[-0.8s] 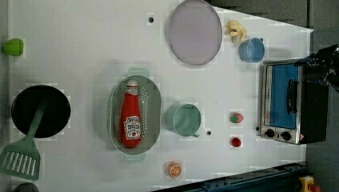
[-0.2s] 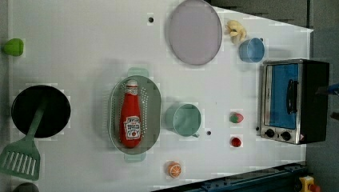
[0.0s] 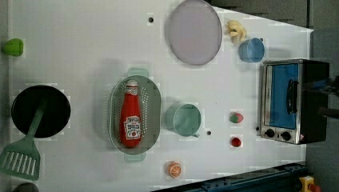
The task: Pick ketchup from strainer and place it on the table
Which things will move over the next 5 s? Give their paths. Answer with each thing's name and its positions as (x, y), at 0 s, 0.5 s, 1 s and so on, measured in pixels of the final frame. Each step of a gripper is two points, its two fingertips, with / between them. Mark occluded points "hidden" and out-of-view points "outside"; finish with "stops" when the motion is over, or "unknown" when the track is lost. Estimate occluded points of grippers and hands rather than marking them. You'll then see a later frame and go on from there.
red ketchup bottle: (130, 117) (130, 117) (130, 117) (130, 117) (130, 117) (131, 114) (131, 112) (141, 109) (157, 104) (185, 88) (234, 64)
robot gripper: (304, 86)/(319, 111) (207, 120)/(223, 123) (159, 136)/(176, 137) (134, 141)/(153, 141) (125, 138)/(144, 138) (120, 133)/(140, 133) (119, 128)/(139, 129) (127, 125)/(146, 126) (139, 120)/(159, 122) (167, 104)/(187, 107) (216, 77)/(235, 82)

